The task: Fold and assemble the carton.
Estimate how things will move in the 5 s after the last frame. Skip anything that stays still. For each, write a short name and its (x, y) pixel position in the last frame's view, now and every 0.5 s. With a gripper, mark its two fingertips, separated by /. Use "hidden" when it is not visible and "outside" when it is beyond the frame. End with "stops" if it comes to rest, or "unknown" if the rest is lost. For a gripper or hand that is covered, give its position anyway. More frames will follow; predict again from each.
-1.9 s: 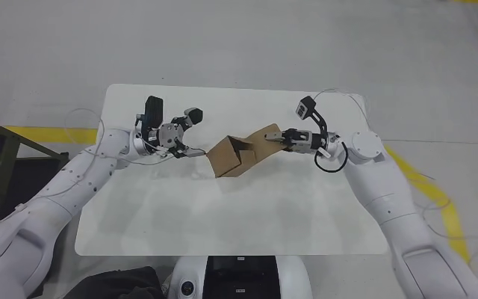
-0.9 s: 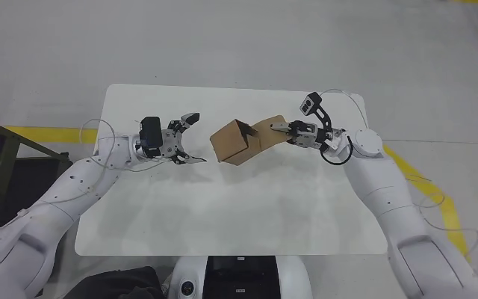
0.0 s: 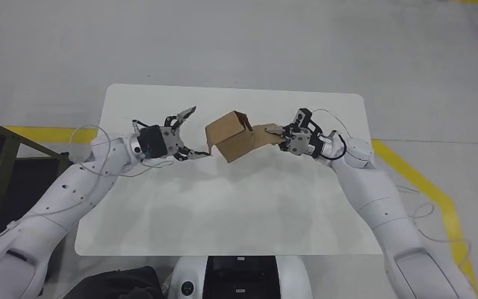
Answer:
brown cardboard carton: (238, 137) (237, 138) (237, 139) (237, 141) (238, 144) (239, 147) (240, 149) (239, 145) (238, 135) (237, 130) (236, 128)
robot's left gripper: (194, 106)/(209, 158) (202, 112)/(212, 150) (211, 121)/(215, 144) (210, 121)/(214, 147) (212, 128)/(214, 147) (217, 136)/(217, 149) (218, 138)/(218, 145) (201, 111)/(208, 159) (200, 117)/(205, 166) (214, 114)/(218, 153) (215, 113)/(219, 151)
robot's right gripper: (265, 130)/(265, 130) (262, 133)/(262, 133) (260, 135)/(260, 136) (261, 136)/(261, 137) (260, 139)/(260, 139) (258, 141)/(258, 141) (258, 140)/(258, 141) (263, 135)/(263, 135) (264, 124)/(264, 124) (261, 123)/(261, 123) (264, 119)/(264, 119)

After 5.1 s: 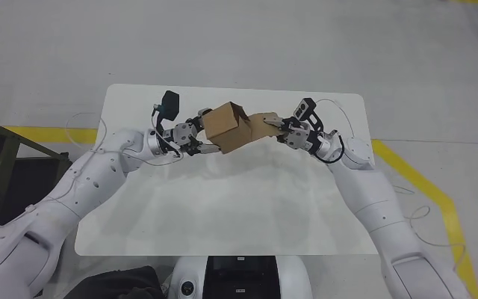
brown cardboard carton: (236, 128) (235, 127) (237, 129) (237, 130) (237, 132) (238, 134) (236, 137) (234, 142) stops
robot's left gripper: (215, 113)/(219, 151) (219, 112)/(223, 151) (224, 117)/(227, 145) (222, 120)/(225, 144) (219, 118)/(221, 145) (222, 123)/(223, 151) (223, 125)/(224, 153) (227, 130)/(227, 158) (227, 131)/(228, 159) (228, 130)/(229, 158) (228, 130)/(229, 155)
robot's right gripper: (264, 120)/(263, 120) (263, 118)/(263, 119) (262, 120)/(262, 120) (268, 113)/(260, 128) (303, 106)/(280, 142) (270, 128)/(266, 138) (264, 134)/(261, 141) (253, 137)/(251, 146) (252, 138)/(252, 147) (251, 139)/(252, 147) (253, 138)/(253, 143)

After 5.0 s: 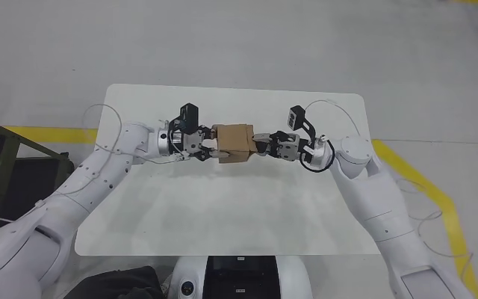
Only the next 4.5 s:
brown cardboard carton: (235, 143) (235, 141) (234, 144) (233, 144) (234, 149) (226, 150) stops
robot's left gripper: (228, 130)/(229, 155) (226, 128)/(228, 153) (228, 131)/(230, 155) (225, 128)/(227, 152) (230, 136)/(232, 159) (217, 128)/(222, 165) (207, 113)/(214, 154) (171, 94)/(183, 138) (154, 84)/(170, 128) (163, 90)/(176, 134)
robot's right gripper: (253, 138)/(253, 143) (254, 138)/(254, 141) (247, 141)/(247, 141) (263, 123)/(258, 147) (287, 116)/(273, 145) (286, 119)/(274, 147) (286, 119)/(280, 143) (296, 119)/(306, 129) (318, 113)/(332, 115) (321, 113)/(337, 114)

